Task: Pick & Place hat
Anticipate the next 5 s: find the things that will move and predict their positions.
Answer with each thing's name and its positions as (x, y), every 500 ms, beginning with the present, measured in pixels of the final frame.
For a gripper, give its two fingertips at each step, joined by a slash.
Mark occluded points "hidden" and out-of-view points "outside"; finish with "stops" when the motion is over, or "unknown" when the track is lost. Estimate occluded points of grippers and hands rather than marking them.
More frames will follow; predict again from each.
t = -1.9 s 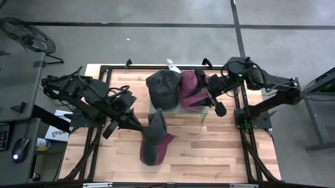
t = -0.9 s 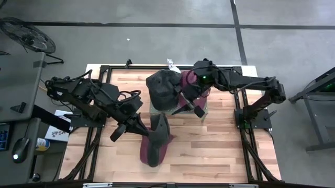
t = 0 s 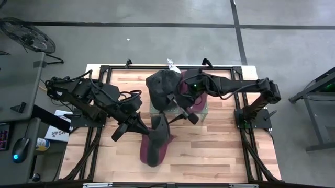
dark gray baseball cap: (159, 138) (160, 136) (165, 127) (173, 118) (171, 107) (166, 95) (165, 91) (167, 90) stops
robot's left gripper: (149, 133)/(149, 133) (150, 130)/(150, 130) (152, 127)/(152, 127) (152, 106)/(152, 111) (145, 86)/(147, 91) (136, 75)/(138, 80) (149, 63)/(150, 69) (168, 66)/(168, 79) (171, 72)/(169, 86) (174, 71)/(173, 83) (173, 76)/(173, 79)
robot's right gripper: (168, 123)/(160, 114) (171, 121)/(167, 117) (177, 115)/(177, 114) (185, 107)/(184, 106) (183, 92)/(182, 91) (171, 84)/(171, 83) (169, 80)/(169, 79) (170, 80)/(170, 79) (170, 79)/(170, 78) stops

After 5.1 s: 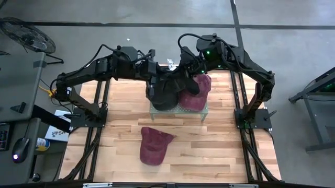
robot's left gripper: (173, 76)/(173, 79) (171, 76)/(171, 79) (171, 77)/(171, 77) (165, 70)/(165, 70) (166, 74)/(166, 74) (162, 79)/(162, 79) (159, 76)/(159, 76) (158, 78)/(158, 78) (162, 78)/(162, 78) (162, 76)/(162, 76) (163, 73)/(162, 74)
robot's right gripper: (169, 76)/(169, 76) (173, 70)/(173, 68) (186, 59)/(186, 53) (189, 59)/(189, 54) stops

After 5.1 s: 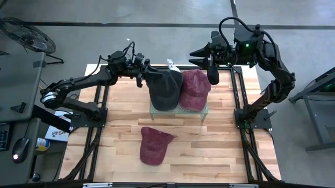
robot's left gripper: (163, 73)/(162, 74) (160, 64)/(159, 69) (149, 64)/(148, 70) (139, 87)/(138, 91) (135, 113)/(136, 117) (135, 127)/(138, 131) (138, 139)/(141, 143) (138, 136)/(145, 139) (140, 133)/(149, 136) (142, 136)/(151, 138) (144, 140)/(146, 140)
robot's right gripper: (189, 61)/(190, 56) (189, 61)/(190, 56) (191, 75)/(191, 70) (195, 103)/(194, 98) (201, 106)/(200, 100) (206, 110)/(206, 104) (207, 109)/(207, 103) stops

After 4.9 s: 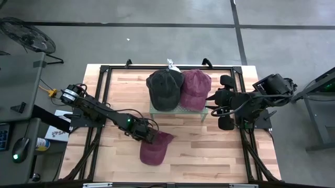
maroon baseball cap: (155, 146) (149, 159) (157, 161) (178, 127) (188, 111) (191, 107) (192, 93) (190, 70) (184, 49) (177, 28) (176, 31)
robot's left gripper: (144, 139)/(147, 140) (146, 149)/(146, 149) (155, 151)/(155, 151) (170, 117)/(170, 117) (179, 98)/(179, 98) (184, 93)/(184, 93) (185, 81)/(185, 81) (183, 59)/(183, 59) (176, 30)/(176, 30) (165, 12)/(165, 12) (167, 16)/(167, 16)
robot's right gripper: (206, 107)/(207, 101) (207, 108)/(207, 102) (207, 108)/(207, 102) (210, 100)/(211, 94) (208, 97)/(208, 96) (201, 114)/(201, 114) (197, 105)/(197, 105) (202, 77)/(203, 73) (204, 70)/(211, 57) (204, 63)/(213, 52) (189, 56)/(197, 45)

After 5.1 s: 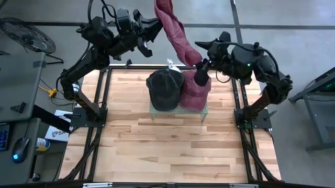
maroon baseball cap: (176, 31) (177, 31) (182, 31) (203, 32) (217, 43) (226, 53) (230, 63) (235, 73) (239, 77) (239, 73) (240, 73)
robot's left gripper: (167, 17)/(167, 17) (168, 18)/(168, 18) (169, 20)/(169, 20) (172, 27)/(175, 35) (186, 54)/(188, 61) (198, 61)/(199, 67) (206, 66)/(204, 73) (210, 70)/(208, 77) (210, 84)/(206, 90) (208, 89)/(202, 95) (213, 78)/(210, 85)
robot's right gripper: (188, 56)/(196, 44) (189, 53)/(191, 49) (188, 56)/(188, 55) (199, 56)/(199, 56) (219, 69)/(219, 68) (225, 78)/(225, 78) (241, 86)/(241, 86) (241, 94)/(241, 93) (244, 93)/(244, 93) stops

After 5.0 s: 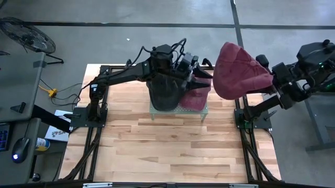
maroon baseball cap: (240, 73) (238, 76) (236, 73) (232, 74) (229, 76) (226, 79) (224, 84) (223, 86) (221, 88) (219, 89) (217, 90)
robot's left gripper: (213, 78)/(210, 85) (212, 80)/(209, 87) (213, 81)/(209, 88) (212, 84)/(210, 86) (211, 84)/(211, 85) (207, 96)/(207, 96) (205, 100)/(205, 100) (205, 100)/(205, 100) (202, 101)/(202, 102) (199, 103)/(199, 103) (199, 102)/(198, 103)
robot's right gripper: (245, 93)/(245, 93) (245, 96)/(245, 95) (242, 90)/(242, 90) (242, 88)/(241, 87) (246, 81)/(246, 78) (252, 76)/(252, 74) (243, 85)/(242, 75) (228, 85)/(228, 72) (227, 83)/(227, 71) (226, 88)/(224, 76) (225, 85)/(224, 78)

